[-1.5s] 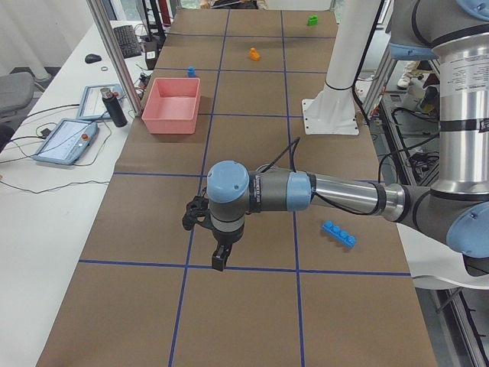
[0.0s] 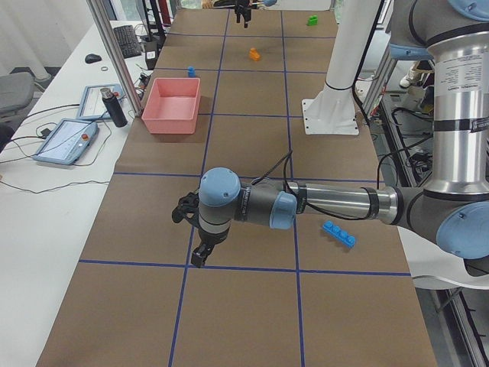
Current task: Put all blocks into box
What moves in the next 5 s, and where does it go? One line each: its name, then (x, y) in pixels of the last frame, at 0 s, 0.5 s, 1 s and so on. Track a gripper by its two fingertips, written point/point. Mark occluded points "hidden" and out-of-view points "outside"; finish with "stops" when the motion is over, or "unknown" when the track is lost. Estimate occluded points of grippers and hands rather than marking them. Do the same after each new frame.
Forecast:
orange block: (254, 54) (254, 54) (254, 54) (253, 53) (253, 52) (243, 49) (218, 42) (184, 56) (173, 77) (176, 100) (174, 103)
robot's left gripper: (202, 263)/(219, 239) (201, 262)/(218, 238) (199, 260)/(217, 237) (199, 259)/(217, 236) (199, 259)/(217, 236) (199, 259)/(217, 236) (200, 257)/(217, 234) (201, 256)/(218, 234) (201, 255)/(219, 233) (197, 249)/(215, 228) (198, 227)/(217, 208)
robot's right gripper: (246, 30)/(239, 25) (250, 41)/(251, 35) (253, 50)/(258, 43) (252, 56)/(259, 49) (254, 59)/(258, 54) (250, 52)/(252, 49) (224, 47)/(224, 44) (188, 61)/(188, 58) (169, 80)/(170, 76) (173, 88)/(175, 80) (177, 73)/(179, 63)

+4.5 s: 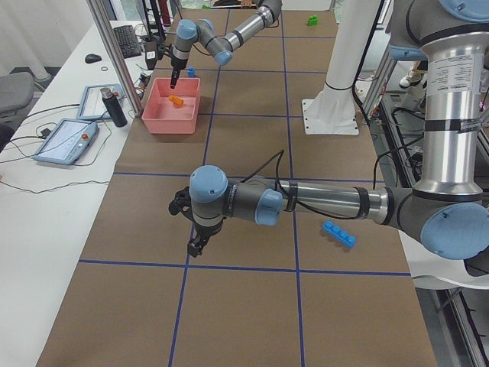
purple block: hidden hidden hidden (248, 203) (248, 203) (248, 203) (242, 192) (233, 172) (211, 136) (190, 107) (188, 110)
robot's left gripper: (197, 250)/(215, 228) (197, 228)/(216, 209) (214, 210)/(232, 195) (227, 206)/(245, 195) (234, 206)/(252, 196) (238, 208)/(255, 198) (243, 203)/(249, 199) (237, 182)/(241, 176) (214, 135)/(215, 129) (186, 104)/(187, 99) (176, 103)/(177, 98)
robot's right gripper: (173, 88)/(175, 80) (176, 74)/(179, 63) (188, 50)/(189, 41) (197, 38)/(197, 30) (198, 37)/(198, 29) (198, 37)/(198, 29) (198, 38)/(198, 29) (198, 38)/(198, 30) (194, 41)/(194, 33) (188, 46)/(188, 37) (188, 55)/(189, 46)

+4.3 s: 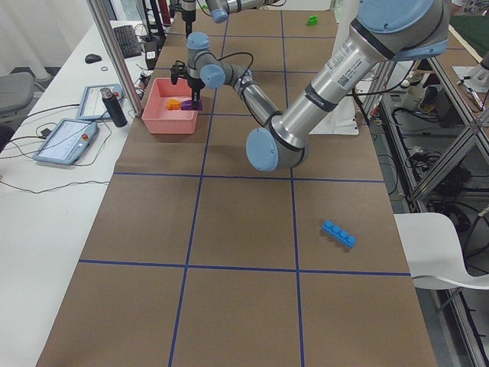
purple block: (191, 106) (189, 109) (187, 112) (185, 115) (185, 115) (185, 115) (185, 115) hidden hidden hidden (185, 115)
small blue block: hidden hidden hidden hidden hidden hidden (168, 53) (167, 60) (168, 71) (179, 87) (184, 96)
robot's left gripper: (195, 109)/(196, 104) (176, 102)/(176, 98) (179, 103)/(180, 94) (179, 102)/(182, 90) (181, 102)/(183, 90) (182, 102)/(185, 90) (183, 106)/(187, 94) (180, 126)/(187, 113) (183, 141)/(192, 127) (207, 154)/(217, 141) (258, 178)/(268, 165)
robot's right gripper: (190, 45)/(190, 36) (188, 51)/(188, 42) (189, 61)/(191, 51) (189, 69)/(192, 59) (189, 76)/(192, 67) (187, 74)/(189, 71) (169, 58)/(172, 54) (166, 66)/(168, 63) (167, 71)/(173, 64) (175, 58)/(180, 48) (189, 43)/(192, 34)

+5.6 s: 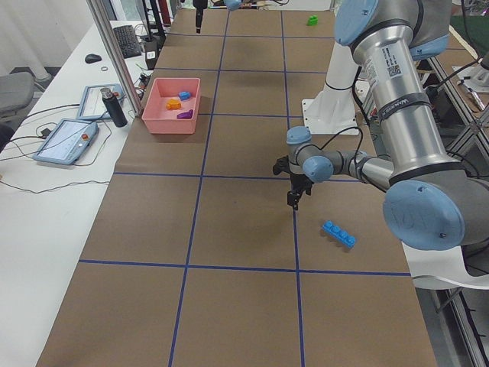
long blue block: (338, 234) (338, 234) (338, 234) (334, 227) (319, 201) (304, 175) (263, 134) (222, 100) (199, 101) (176, 103) hidden
robot's left gripper: (293, 208)/(305, 194) (318, 223)/(330, 209) (327, 231)/(339, 218) (330, 233)/(339, 224) (328, 220)/(333, 215) (298, 178)/(301, 172) (259, 133)/(260, 127) (217, 99)/(217, 93) (181, 96)/(181, 90) (165, 105)/(166, 100) (167, 106)/(171, 93)

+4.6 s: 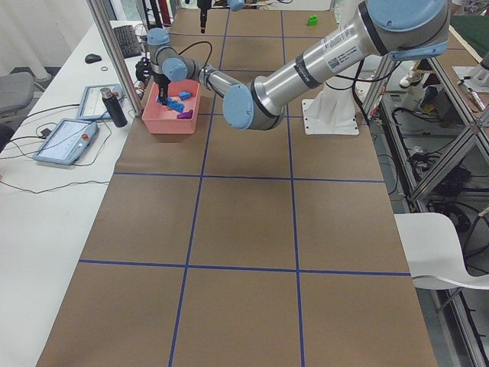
green block: (313, 21) (313, 21) (313, 21) (313, 21) (313, 21) (313, 21) (313, 21) (313, 21) (311, 20) (298, 18) (285, 16)
robot's left gripper: (165, 105)/(166, 100) (167, 106)/(172, 92) (162, 112)/(172, 99) (150, 136)/(164, 123) (147, 169)/(164, 155) (154, 177)/(171, 163) (156, 177)/(173, 163) stops
robot's right gripper: (203, 34)/(204, 25) (209, 33)/(209, 25) (233, 26)/(230, 17) (260, 19)/(257, 11) (289, 15)/(285, 9) (308, 17)/(304, 11) (315, 20)/(310, 15) (315, 21)/(310, 17) (311, 22)/(309, 20) (304, 21)/(302, 19) (287, 19)/(285, 16)

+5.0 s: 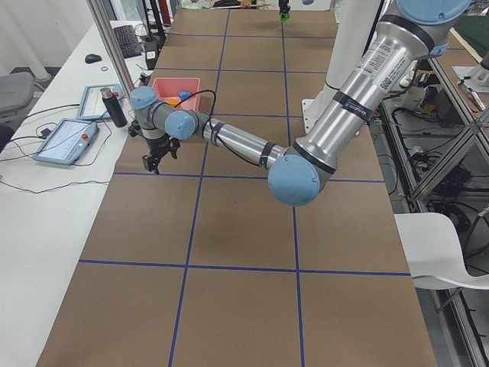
green block: (284, 16) (256, 18) (229, 20) (203, 27) (184, 49) (170, 76) (176, 100) (177, 104) (178, 108) stops
robot's left gripper: (158, 174)/(175, 160) (154, 177)/(169, 162) (146, 207)/(161, 188) (159, 250)/(173, 226) (157, 246)/(172, 222) (157, 244)/(172, 220) (157, 243)/(172, 219) (162, 241)/(178, 217) (173, 249)/(187, 225) (193, 262)/(203, 235) (205, 262)/(215, 235)
robot's right gripper: (285, 19)/(284, 16) (252, 10)/(250, 8) (221, 9)/(221, 6) (201, 28)/(201, 25) (178, 48)/(180, 45) (163, 74)/(166, 71) (166, 87)/(169, 80) (162, 80)/(167, 71) (163, 52)/(167, 42) (174, 32)/(176, 24) (200, 14)/(200, 7)

